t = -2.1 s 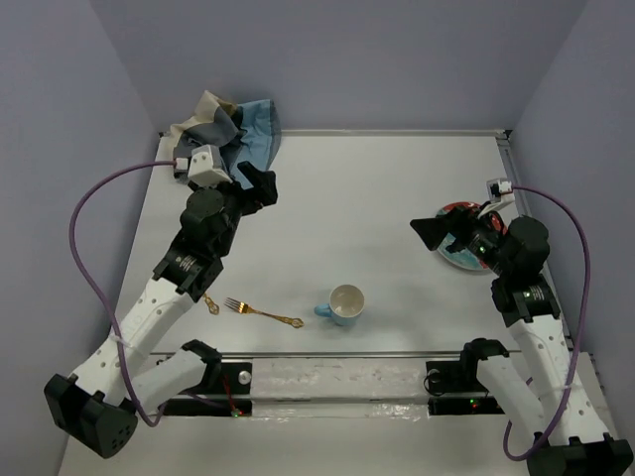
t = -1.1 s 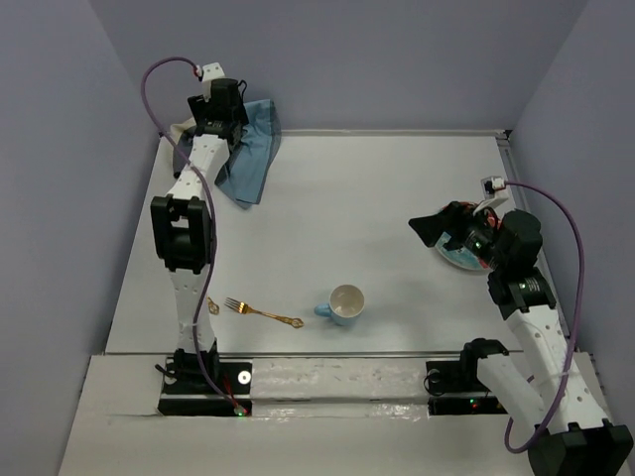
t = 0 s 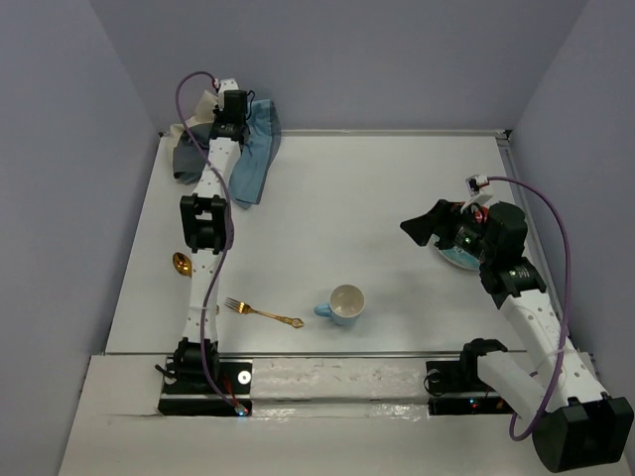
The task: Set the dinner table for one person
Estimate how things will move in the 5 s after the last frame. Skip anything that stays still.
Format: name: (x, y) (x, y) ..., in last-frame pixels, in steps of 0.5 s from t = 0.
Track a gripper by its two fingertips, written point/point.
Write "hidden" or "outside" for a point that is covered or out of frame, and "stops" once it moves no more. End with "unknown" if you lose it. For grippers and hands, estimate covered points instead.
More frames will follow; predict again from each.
striped cloth placemat: (228, 147) (234, 149) (335, 151) (355, 165) (337, 171) (337, 171) (337, 171) (337, 171) (338, 171) (345, 156) (354, 150)
robot's left gripper: (229, 130)/(233, 129) (258, 109)/(258, 109) (324, 63)/(324, 63) (333, 60)/(333, 60) (325, 78)/(325, 78) (324, 78)/(324, 78) (326, 80)/(326, 80) (325, 81)/(325, 81) (322, 80)/(322, 80) (308, 60)/(308, 60) (250, 35)/(250, 35)
robot's right gripper: (401, 223)/(422, 223) (399, 223)/(420, 223) (400, 220)/(422, 220) (403, 207)/(427, 210) (390, 212)/(415, 208) (372, 224)/(391, 216) (376, 218)/(391, 212) (379, 219)/(390, 215) (382, 219)/(382, 219) (426, 151)/(426, 151) (456, 136)/(456, 136)

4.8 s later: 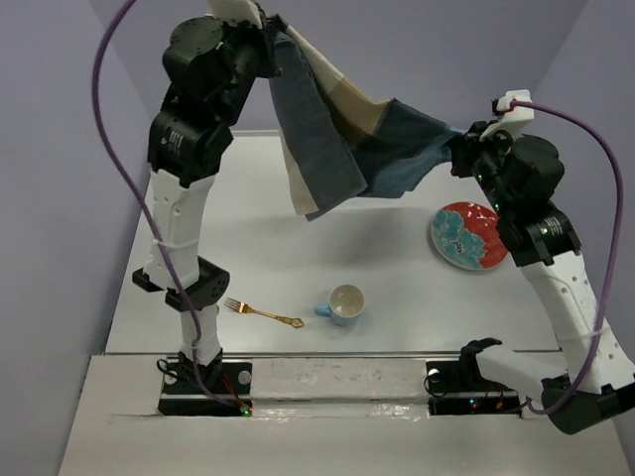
striped cloth placemat: (351, 131) (357, 178) (339, 144) (335, 113) (333, 171) (336, 186) (337, 187) (333, 191) (319, 202) (317, 205) (317, 209)
robot's left gripper: (271, 26)/(271, 26) (255, 65)/(255, 65) (237, 68)/(237, 68) (233, 40)/(233, 40) (182, 147)/(215, 134) (230, 205)/(253, 196) (231, 221)/(245, 216) (234, 217)/(234, 217) (216, 224)/(216, 224) (219, 242)/(219, 242) (220, 251)/(220, 251)
robot's right gripper: (451, 134)/(451, 134) (454, 138)/(454, 138) (428, 128)/(428, 128) (418, 89)/(418, 89) (380, 229)/(380, 229) (381, 234)/(396, 229) (383, 242)/(398, 239) (385, 242)/(401, 241) (391, 245)/(413, 247) (397, 261)/(412, 264) (415, 261)/(415, 261)

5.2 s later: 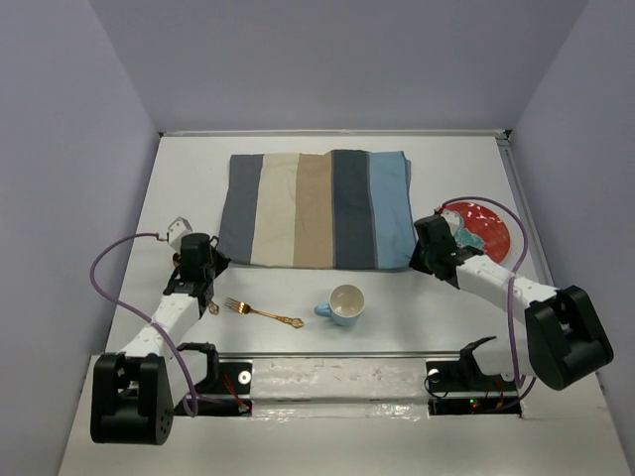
red and teal plate: (470, 235) (470, 235) (470, 235) (470, 235) (470, 235) (469, 232) (366, 194) (316, 192) (305, 206) stops
robot's left gripper: (219, 254)/(220, 253) (207, 226)/(230, 209) (248, 212)/(277, 226) (242, 221)/(273, 238) (241, 220)/(273, 234) (238, 218)/(270, 230) (233, 216)/(266, 227) stops
robot's right gripper: (417, 260)/(418, 261) (449, 233)/(469, 248) (507, 242)/(518, 269) (488, 254)/(496, 280) (482, 247)/(483, 261) (481, 254)/(481, 254) (407, 190)/(407, 190) (337, 197)/(337, 197) (330, 211)/(331, 212) (328, 202)/(347, 213) (341, 243)/(358, 238)

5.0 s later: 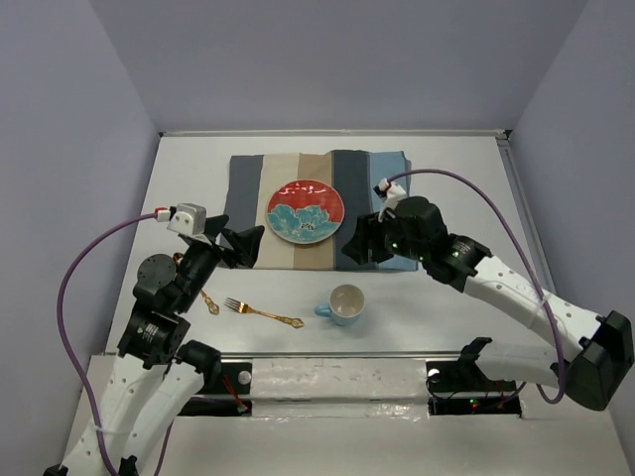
light blue mug: (344, 305) (346, 305) (353, 239) (381, 179) (389, 169) (390, 164) stops
robot's left gripper: (229, 215)/(262, 225) (228, 215)/(262, 224) (228, 215)/(262, 225) (227, 216)/(261, 225) (228, 215)/(262, 225) (229, 215)/(263, 225) (226, 215)/(260, 223) (204, 214)/(241, 216) (190, 215)/(226, 211) stops
robot's right gripper: (343, 247)/(361, 241) (353, 296)/(367, 290) (368, 244)/(368, 244) (401, 172)/(401, 172) (406, 171)/(406, 171) (405, 166)/(405, 166) (397, 155)/(411, 159) (300, 230)/(313, 221) (258, 316)/(266, 300) (262, 314)/(267, 304) (264, 310)/(264, 310)

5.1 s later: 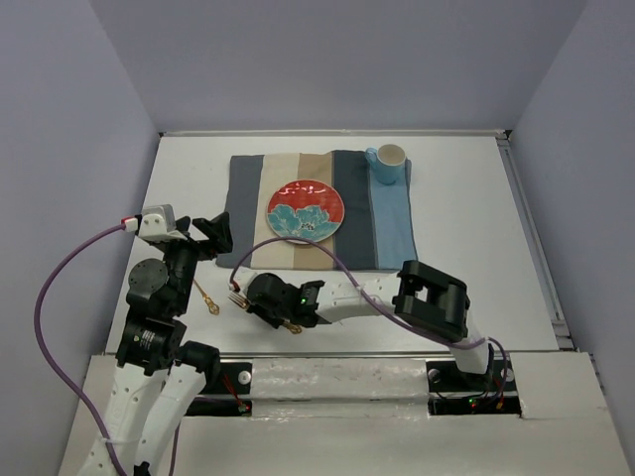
gold fork: (265, 313) (296, 272) (314, 217) (279, 200) (252, 207) (251, 214) stops
gold spoon: (195, 283) (195, 283) (195, 283) (195, 283) (195, 283) (195, 283) (195, 283) (195, 283) (195, 283) (202, 282) (219, 282)
robot's left gripper: (189, 216)/(226, 211) (190, 216)/(226, 212) (187, 218)/(223, 210) (195, 221)/(231, 214) (198, 222)/(234, 218) (199, 223)/(235, 219) (198, 223)/(233, 219) (172, 225)/(209, 214) (156, 226)/(192, 211) stops
robot's right gripper: (266, 310)/(266, 310) (292, 264)/(292, 264) (321, 210)/(321, 210) (281, 196)/(281, 196) (253, 204)/(253, 204) (252, 211)/(254, 211) (248, 216)/(256, 216) (195, 279)/(213, 263) (190, 292)/(206, 272) (200, 290)/(207, 281) (234, 285)/(234, 285)

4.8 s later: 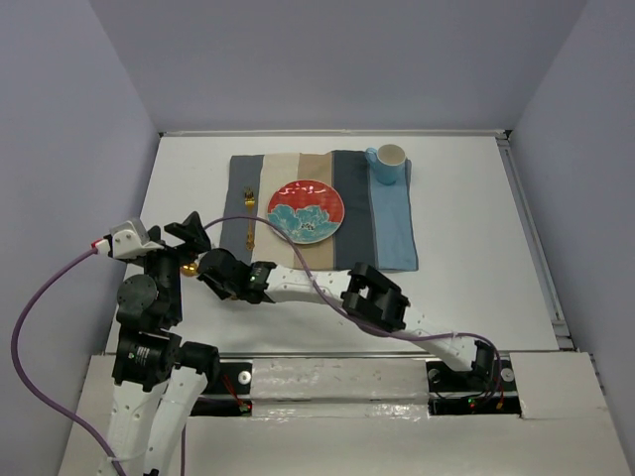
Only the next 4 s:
gold spoon: (208, 281) (230, 284) (229, 281) (278, 246) (347, 208) (361, 209) stops
robot's left gripper: (158, 225)/(194, 211) (161, 224)/(197, 211) (163, 223)/(199, 212) (165, 223)/(201, 212) (170, 222)/(206, 213) (170, 222)/(207, 213) (171, 221)/(208, 213) (173, 221)/(210, 214) (187, 216)/(223, 215)
robot's right gripper: (216, 282)/(218, 281) (237, 289)/(241, 284) (227, 282)/(227, 282) (277, 243)/(277, 243) (358, 199)/(358, 199) (364, 208)/(364, 208) (360, 209)/(370, 210) (370, 191)/(388, 192) (423, 203)/(454, 201)

